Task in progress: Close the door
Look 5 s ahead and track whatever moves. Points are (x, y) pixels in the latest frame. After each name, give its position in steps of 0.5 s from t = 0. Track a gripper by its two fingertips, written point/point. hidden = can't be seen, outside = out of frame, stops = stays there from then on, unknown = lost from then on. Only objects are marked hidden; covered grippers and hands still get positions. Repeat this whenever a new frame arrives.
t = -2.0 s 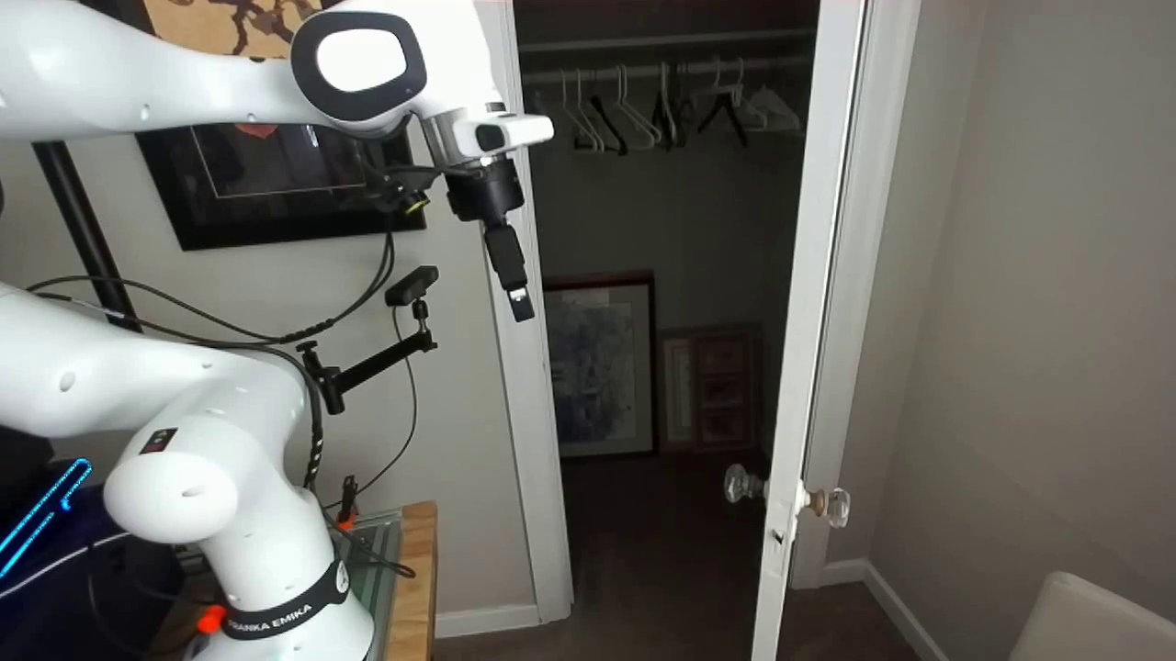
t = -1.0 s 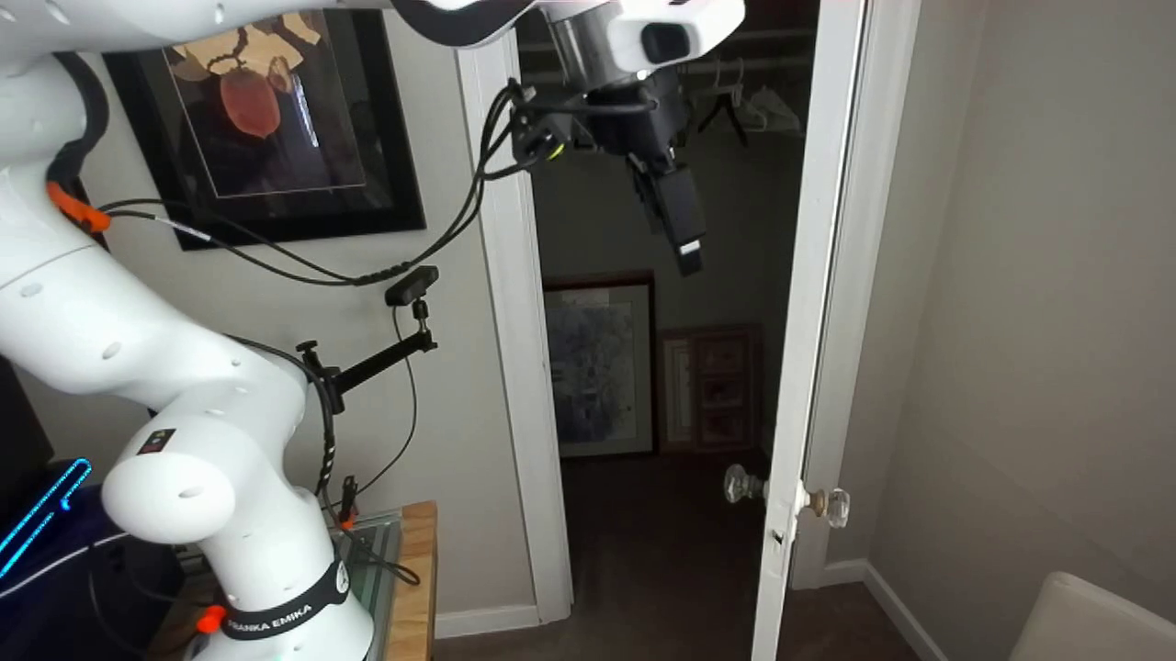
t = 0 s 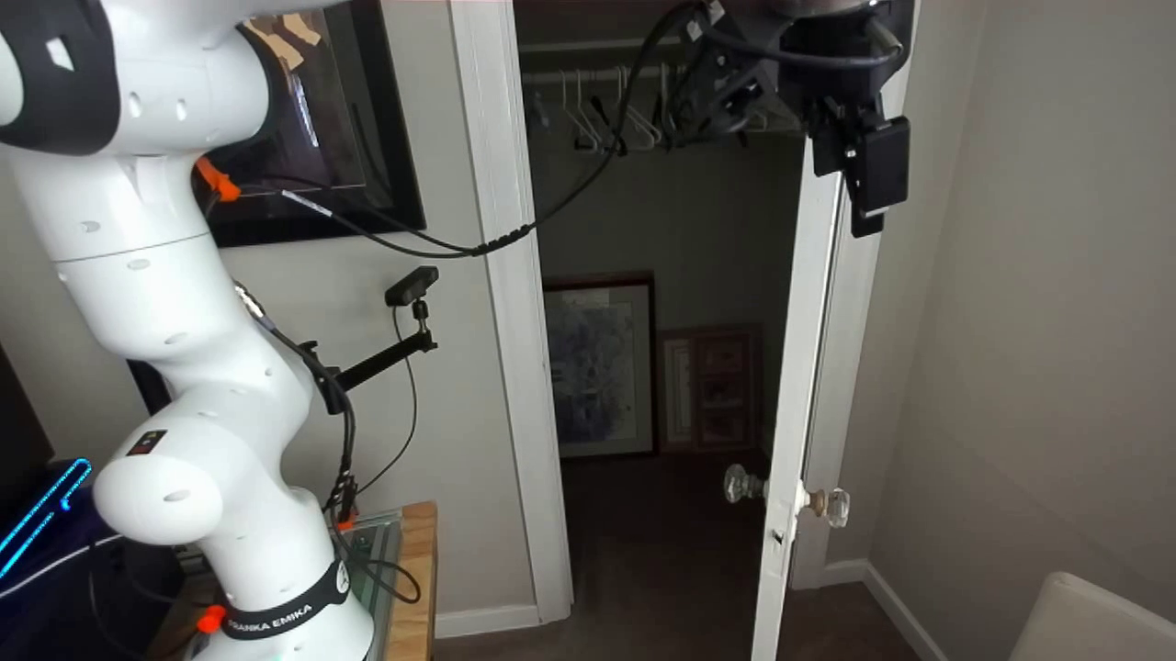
white door with glass knobs: (805, 308) (803, 308) (802, 308) (794, 308) (773, 308) (751, 308) (730, 308) (710, 306) (692, 303) (685, 297) (682, 293)
gripper: (858, 236)/(823, 181) (895, 267)/(862, 208) (884, 279)/(859, 216) (868, 274)/(846, 212) (830, 270)/(808, 211) (741, 262)/(725, 206) (657, 265)/(644, 214) (601, 264)/(586, 219) (571, 262)/(554, 221) (571, 265)/(553, 223) (595, 254)/(581, 212)

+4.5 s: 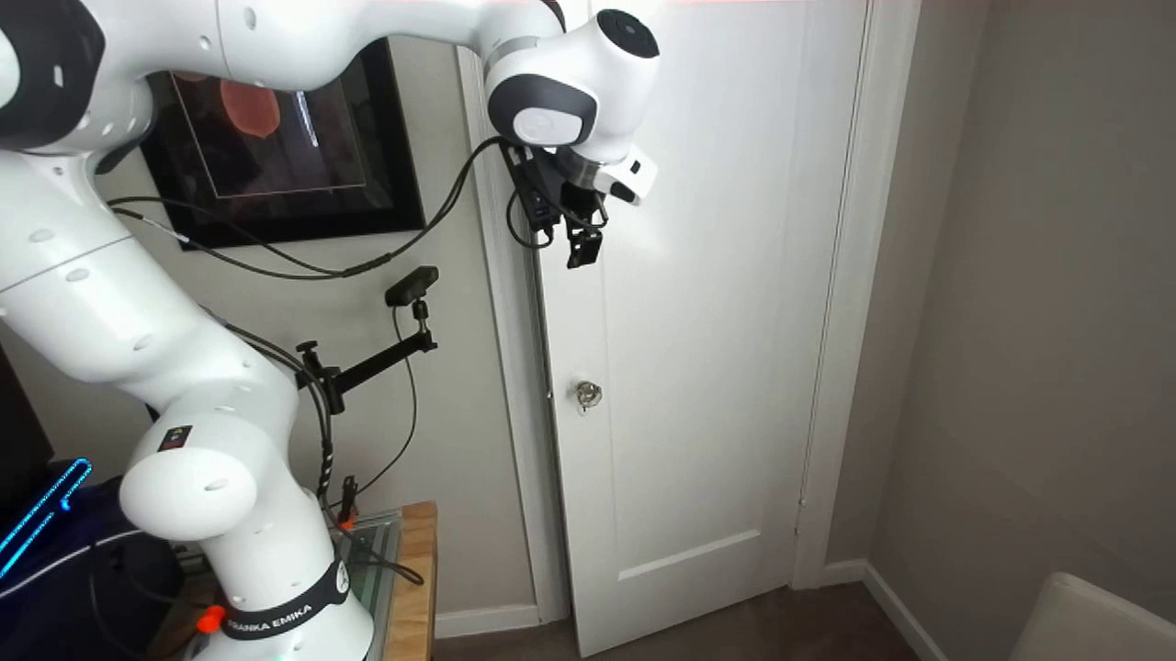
gripper: (571, 266)/(554, 223) (595, 255)/(580, 212) (578, 241)/(560, 198) (562, 222)/(537, 180) (571, 228)/(546, 186) (572, 232)/(542, 197) (569, 222)/(536, 193) stops

